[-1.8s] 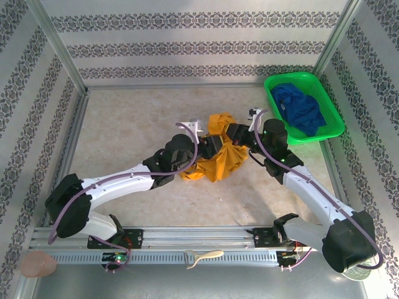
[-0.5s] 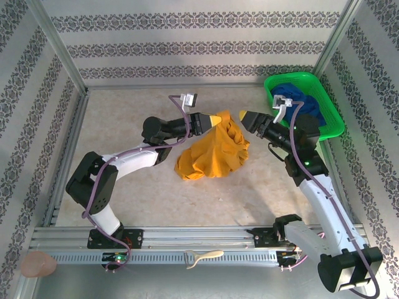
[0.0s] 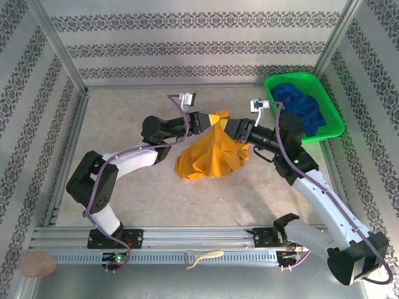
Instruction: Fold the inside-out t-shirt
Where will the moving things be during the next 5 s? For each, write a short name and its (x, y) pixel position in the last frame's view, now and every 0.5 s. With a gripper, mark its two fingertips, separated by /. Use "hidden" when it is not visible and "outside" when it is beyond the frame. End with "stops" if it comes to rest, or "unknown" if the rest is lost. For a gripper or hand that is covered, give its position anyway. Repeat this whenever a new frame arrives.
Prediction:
orange t-shirt: (214, 151) (214, 151) (214, 148) (213, 146) (210, 146) (198, 155) (199, 154) (203, 151) (213, 151) (213, 151) (215, 148)
robot's left gripper: (219, 117)/(219, 117) (219, 116)/(219, 117) (215, 124)/(219, 128) (213, 126)/(213, 126) (209, 120)/(209, 120) (202, 138)/(202, 138) (202, 136)/(202, 135) (194, 136)/(201, 135) (171, 165)/(182, 161) (161, 177)/(170, 170) (169, 179)/(175, 175)
robot's right gripper: (221, 121)/(225, 121) (225, 114)/(226, 114) (234, 94)/(234, 94) (253, 84)/(253, 84) (239, 120)/(248, 124) (221, 149)/(231, 153) (212, 148)/(221, 154) (235, 128)/(235, 128) (250, 126)/(250, 126) stops

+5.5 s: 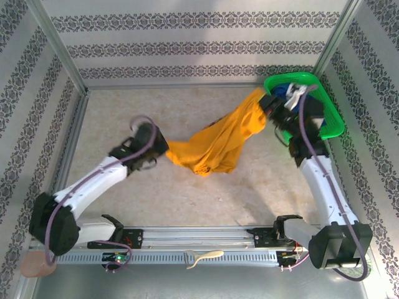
orange t-shirt: (219, 140) (218, 88) (215, 88) (239, 130) (233, 144) (228, 147) (208, 153) (204, 117) (199, 81) (194, 67) (188, 87)
robot's left gripper: (165, 146)/(165, 146) (128, 64)/(128, 64) (119, 47)/(119, 47) (141, 87)/(151, 80) (213, 107)/(223, 111) (208, 103)/(208, 103) (189, 125)/(189, 125) (188, 125)/(189, 125) (171, 94)/(171, 94) (142, 28)/(142, 28) (135, 31)/(135, 31)
robot's right gripper: (259, 97)/(259, 97) (307, 38)/(307, 38) (310, 31)/(310, 31) (255, 59)/(255, 59) (223, 80)/(223, 80) (246, 85)/(253, 89) (228, 137)/(240, 141) (212, 136)/(226, 137) (232, 104)/(232, 105) (286, 36)/(286, 36) (287, 41)/(287, 41)

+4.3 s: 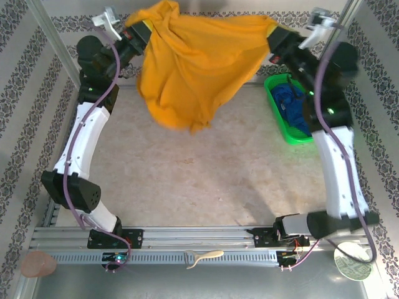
orange t-shirt: (197, 59) (190, 79) (184, 99) (185, 90) (180, 88) (180, 115) (203, 136) (208, 140) (209, 142) (210, 143) (209, 148)
robot's left gripper: (149, 22)/(149, 22) (151, 56)/(151, 56) (142, 24)/(142, 24) (151, 33)/(151, 33) (137, 23)/(137, 22) (176, 32)/(178, 30) (183, 74)/(190, 68) (150, 143)/(161, 138) (147, 153)/(159, 150) (154, 153)/(154, 153) (151, 133)/(151, 133)
robot's right gripper: (271, 26)/(271, 26) (266, 56)/(266, 56) (260, 42)/(260, 42) (241, 59)/(241, 59) (210, 93)/(210, 93) (236, 102)/(237, 102) (254, 122)/(255, 122) (262, 125)/(262, 125) (263, 129)/(263, 129) (267, 134)/(267, 134) (267, 139)/(267, 140)

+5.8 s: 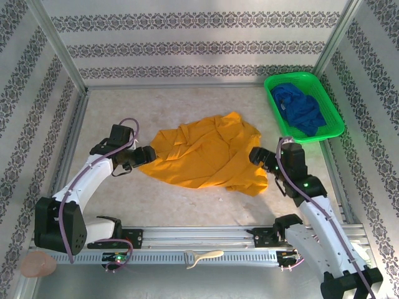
orange t-shirt: (208, 156) (208, 156) (207, 155) (207, 151) (208, 150) (209, 150) (219, 141) (219, 137) (215, 148) (213, 153) (213, 153)
robot's left gripper: (139, 162)/(153, 157) (139, 163)/(154, 158) (141, 165)/(156, 159) (140, 164)/(155, 158) (139, 165)/(154, 160) (144, 170)/(156, 167) (151, 141)/(151, 141) (141, 116)/(141, 116) (150, 118)/(150, 118) (154, 137)/(160, 133) (147, 153)/(157, 147)
robot's right gripper: (254, 151)/(273, 159) (244, 190)/(257, 196) (249, 188)/(250, 189) (257, 146)/(257, 146) (261, 141)/(261, 142) (263, 149)/(263, 149) (270, 132)/(271, 133) (282, 119)/(282, 119) (275, 137)/(275, 137) (272, 149)/(272, 150) (272, 148)/(273, 148)

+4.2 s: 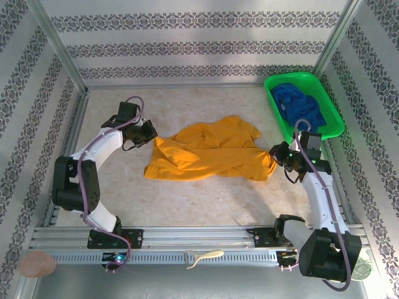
orange t-shirt: (213, 153) (213, 153) (213, 153) (213, 153) (213, 152) (213, 151) (213, 150) (213, 149) (203, 150) stops
robot's left gripper: (156, 135)/(156, 135) (150, 143)/(160, 138) (148, 150)/(158, 145) (164, 126)/(164, 126) (164, 127)/(171, 122) (159, 137)/(167, 132) (166, 138)/(166, 138) (143, 138)/(143, 138) (129, 145)/(129, 145) (130, 147)/(130, 147) (133, 147)/(133, 147)
robot's right gripper: (271, 151)/(271, 151) (272, 148)/(272, 149) (272, 148)/(273, 148) (273, 147)/(273, 148) (274, 147)/(274, 147) (274, 146)/(274, 147) (274, 146)/(274, 146) (261, 138)/(270, 145) (254, 166)/(259, 169) (242, 170)/(253, 174) (244, 164)/(253, 166)

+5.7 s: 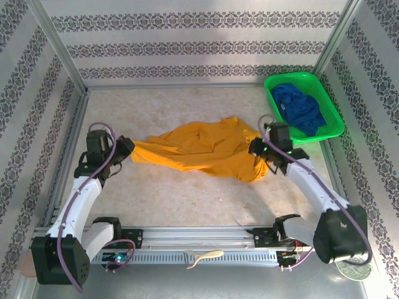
orange t-shirt: (206, 150) (202, 143) (198, 136) (193, 128) (202, 50) (206, 73) (192, 115) (199, 76) (202, 70) (201, 120) (200, 159)
robot's left gripper: (132, 142)/(132, 142) (84, 47)/(84, 47) (63, 40)/(63, 40) (109, 59)/(109, 59) (90, 23)/(90, 23) (81, 25)/(81, 25) (103, 36)/(103, 36) (110, 2)/(110, 2) (129, 84)/(129, 84) (137, 159)/(137, 159) (127, 166)/(131, 161)
robot's right gripper: (252, 145)/(252, 145) (308, 41)/(309, 41) (329, 40)/(329, 41) (282, 44)/(282, 44) (302, 15)/(302, 15) (318, 16)/(318, 16) (285, 13)/(285, 13) outside (254, 90)/(254, 91) (247, 179)/(247, 179) (252, 179)/(260, 184)

